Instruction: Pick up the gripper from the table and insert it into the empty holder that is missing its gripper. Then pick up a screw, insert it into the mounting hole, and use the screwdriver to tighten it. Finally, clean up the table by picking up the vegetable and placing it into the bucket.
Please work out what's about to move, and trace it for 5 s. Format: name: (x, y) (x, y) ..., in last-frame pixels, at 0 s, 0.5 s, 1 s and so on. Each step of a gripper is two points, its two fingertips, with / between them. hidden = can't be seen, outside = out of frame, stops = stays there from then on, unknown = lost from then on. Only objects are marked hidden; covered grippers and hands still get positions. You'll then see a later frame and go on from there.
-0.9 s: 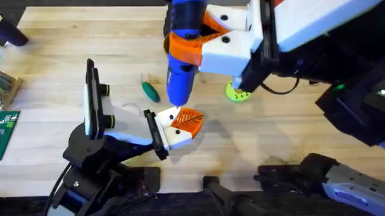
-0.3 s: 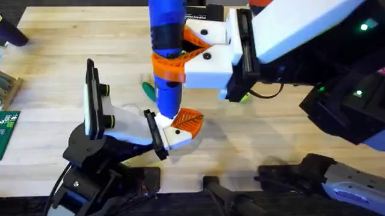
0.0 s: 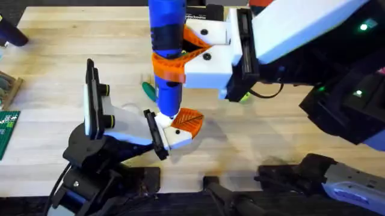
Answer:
blue electric screwdriver: (168, 54) (168, 55) (169, 59) (169, 60) (168, 54) (189, 42) (242, 26) (285, 57) (288, 73) stops
left gripper: (203, 115)/(203, 117) (203, 115)/(203, 117) (203, 115)/(204, 118) (203, 115)/(204, 118) (203, 115)/(204, 117) (203, 115)/(203, 117) (203, 115)/(203, 117) (203, 115)/(203, 117) (203, 115)/(203, 117) (203, 115)/(203, 117) (180, 99)/(193, 104)
right gripper: (152, 60)/(158, 47) (152, 61)/(158, 48) (154, 65)/(159, 52) (154, 66)/(159, 52) (153, 62)/(158, 49) (174, 50)/(180, 37) (228, 29)/(239, 14) (276, 65)/(279, 50) (277, 82)/(279, 62) (267, 96)/(286, 60) (257, 91)/(276, 63)

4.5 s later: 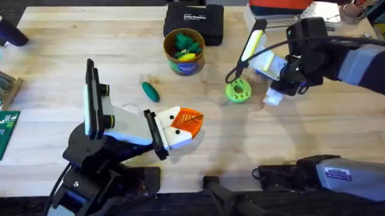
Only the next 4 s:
green toy cucumber: (150, 92) (150, 92) (150, 92) (150, 92) (150, 92) (150, 92) (157, 80) (168, 59) (179, 39)
left gripper: (203, 115)/(203, 117) (180, 99)/(193, 104) (156, 84)/(183, 91) (137, 74)/(173, 81) (136, 83)/(167, 81) (134, 93)/(161, 82) (142, 82)/(165, 70) (156, 58)/(176, 49) (171, 34)/(187, 29)
right gripper: (267, 96)/(286, 60) (257, 91)/(276, 63) (247, 85)/(265, 67) (239, 81)/(256, 70) (239, 81)/(256, 70) (239, 81)/(256, 70) (239, 79)/(256, 68) (238, 75)/(256, 64) (238, 71)/(256, 61)

